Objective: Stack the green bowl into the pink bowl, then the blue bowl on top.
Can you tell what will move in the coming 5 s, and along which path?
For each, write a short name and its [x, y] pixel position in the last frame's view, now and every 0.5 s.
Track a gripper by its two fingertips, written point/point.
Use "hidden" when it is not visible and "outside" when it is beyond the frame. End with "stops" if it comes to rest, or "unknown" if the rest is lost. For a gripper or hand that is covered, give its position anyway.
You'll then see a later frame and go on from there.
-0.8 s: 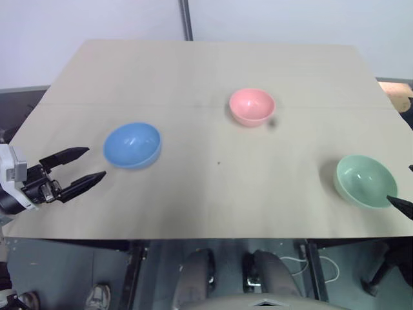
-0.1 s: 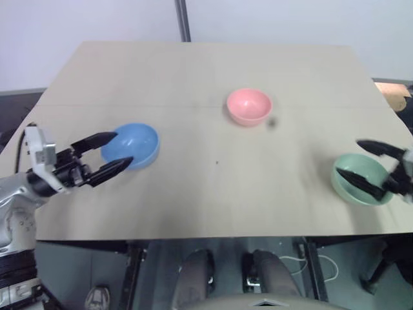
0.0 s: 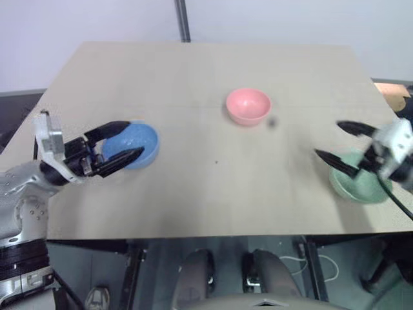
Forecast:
pink bowl: [249, 107] [249, 107] [238, 108] [228, 137] [227, 154] stops
green bowl: [364, 181] [364, 181] [364, 181] [364, 181] [364, 181] [368, 182] [373, 185] [361, 164] [280, 144] [232, 143] [230, 148]
left gripper: [131, 123]/[145, 148] [154, 128]/[168, 154] [142, 130]/[159, 155] [134, 135]/[146, 162] [139, 143]/[143, 175] [151, 141]/[151, 174] [157, 139]/[157, 171] [160, 138]/[161, 169] [156, 136]/[161, 163] [140, 144]/[154, 165] [128, 154]/[145, 167]
right gripper: [314, 150]/[336, 123] [243, 130]/[254, 114] [234, 134]/[242, 119] [231, 166]/[233, 145] [256, 175]/[265, 147] [303, 179]/[326, 160] [326, 184]/[343, 174] [323, 170]/[336, 163] [259, 164]/[267, 155] [228, 164]/[235, 142] [239, 159]/[251, 124]

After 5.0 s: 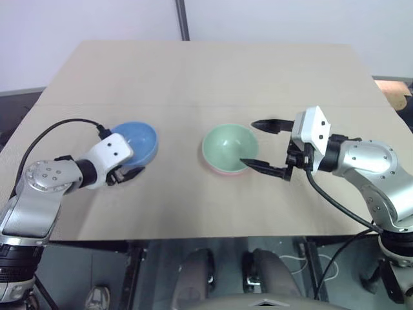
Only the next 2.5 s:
blue bowl: [131, 146] [179, 146] [227, 147] [242, 147] [237, 147] [232, 147]
left gripper: [128, 154]/[145, 167] [178, 144]/[186, 161] [228, 134]/[227, 155] [216, 134]/[218, 154] [186, 143]/[193, 165] [155, 152]/[168, 176]
right gripper: [239, 159]/[251, 124] [260, 157]/[277, 125] [281, 155]/[302, 127] [294, 164]/[316, 138] [308, 172]/[328, 146] [322, 180]/[341, 154]

